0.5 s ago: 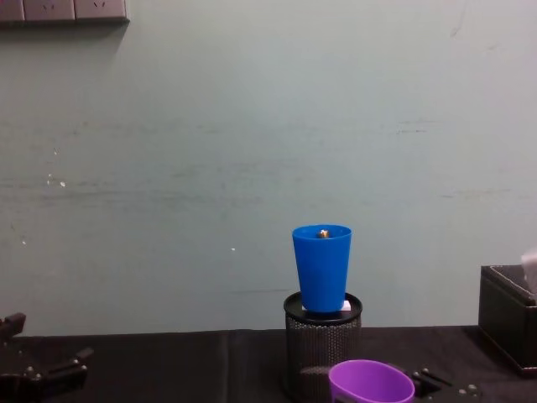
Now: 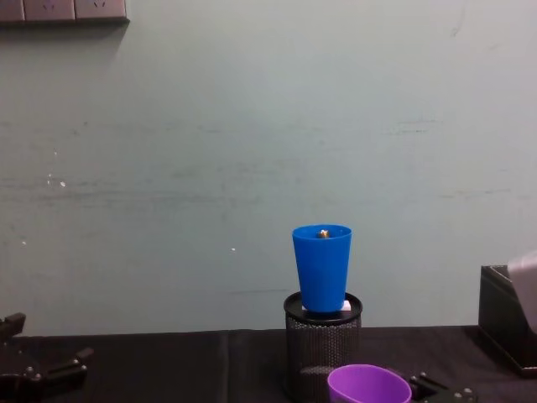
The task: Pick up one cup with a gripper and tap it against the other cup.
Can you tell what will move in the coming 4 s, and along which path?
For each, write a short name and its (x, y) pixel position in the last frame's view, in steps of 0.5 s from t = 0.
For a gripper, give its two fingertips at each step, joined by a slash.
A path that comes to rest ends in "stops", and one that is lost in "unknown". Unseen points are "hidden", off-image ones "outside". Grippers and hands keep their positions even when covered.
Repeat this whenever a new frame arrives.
robot's right gripper: outside/(382, 379) outside/(384, 378) outside/(390, 366) (353, 307)/(422, 272) (453, 312)/(535, 291) (469, 345)/outside (468, 340)/outside stops

